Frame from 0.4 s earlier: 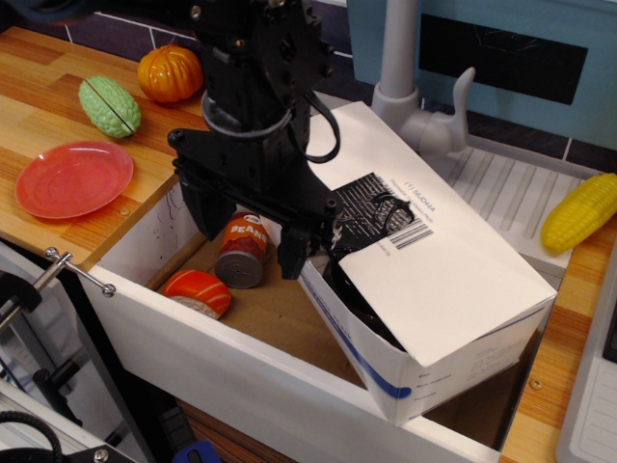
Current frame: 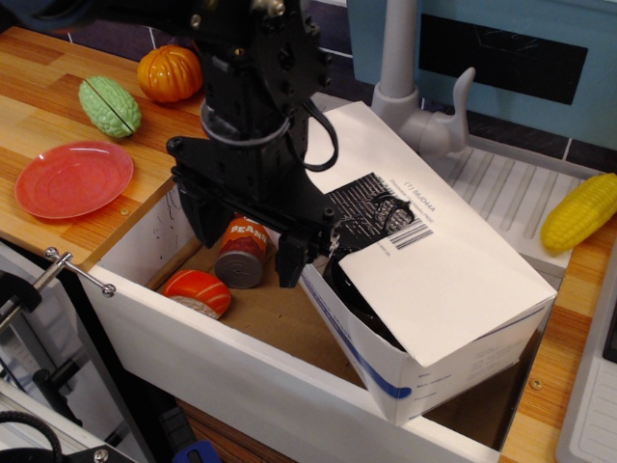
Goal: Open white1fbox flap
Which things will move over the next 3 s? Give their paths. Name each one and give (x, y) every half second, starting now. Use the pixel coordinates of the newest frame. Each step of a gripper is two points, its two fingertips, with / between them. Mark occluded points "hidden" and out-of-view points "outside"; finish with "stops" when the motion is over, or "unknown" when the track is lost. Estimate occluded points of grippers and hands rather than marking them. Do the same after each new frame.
white cardboard box flap: (397, 225) (398, 223) (398, 221) (421, 198) (441, 183) (470, 163) (499, 143)
black robot gripper: (208, 246)/(287, 287) (224, 232)/(288, 278) (239, 218)/(288, 270) (258, 154)/(308, 213) (287, 97)/(333, 158) (338, 81)/(387, 141) (389, 65)/(441, 123)

